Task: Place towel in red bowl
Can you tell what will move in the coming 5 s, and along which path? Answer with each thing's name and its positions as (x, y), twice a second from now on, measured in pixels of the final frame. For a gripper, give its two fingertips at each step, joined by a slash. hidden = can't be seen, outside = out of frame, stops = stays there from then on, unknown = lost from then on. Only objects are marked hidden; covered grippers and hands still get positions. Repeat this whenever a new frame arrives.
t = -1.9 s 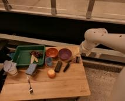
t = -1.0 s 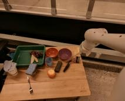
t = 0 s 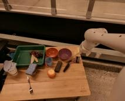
robot's right gripper: (76, 54)/(88, 54) (69, 54)/(81, 52) (54, 52)/(65, 49) (49, 53)/(61, 49) (48, 52)/(59, 48) (35, 50)/(46, 44) (18, 54)/(29, 47) (15, 56)/(26, 49) (12, 61)/(23, 54) (11, 67)/(21, 61) (6, 68)/(19, 64)

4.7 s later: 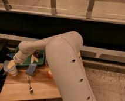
light blue-gray towel: (10, 66) (9, 66) (9, 66) (8, 67) (7, 67) (9, 63) (17, 58) (26, 52) (33, 51) (37, 50) (41, 49)
robot's right gripper: (9, 67)/(21, 63) (6, 68)/(19, 64) (8, 65)/(20, 61) (10, 65)/(16, 63) (12, 64)/(13, 64) (13, 59)/(13, 59) (19, 55)/(20, 55) (30, 51)/(31, 50) (41, 48)/(42, 48) (41, 48)/(42, 48) (44, 47)/(44, 47)

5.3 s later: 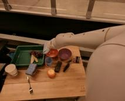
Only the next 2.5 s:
light blue-gray towel: (46, 48) (54, 47) (51, 48) (53, 48) (52, 49) (51, 51)
robot's right gripper: (51, 46)/(52, 46) (58, 46)/(58, 46) (56, 46)/(56, 46) (56, 46)/(57, 46) (54, 46)/(58, 48) (50, 47)/(59, 51)

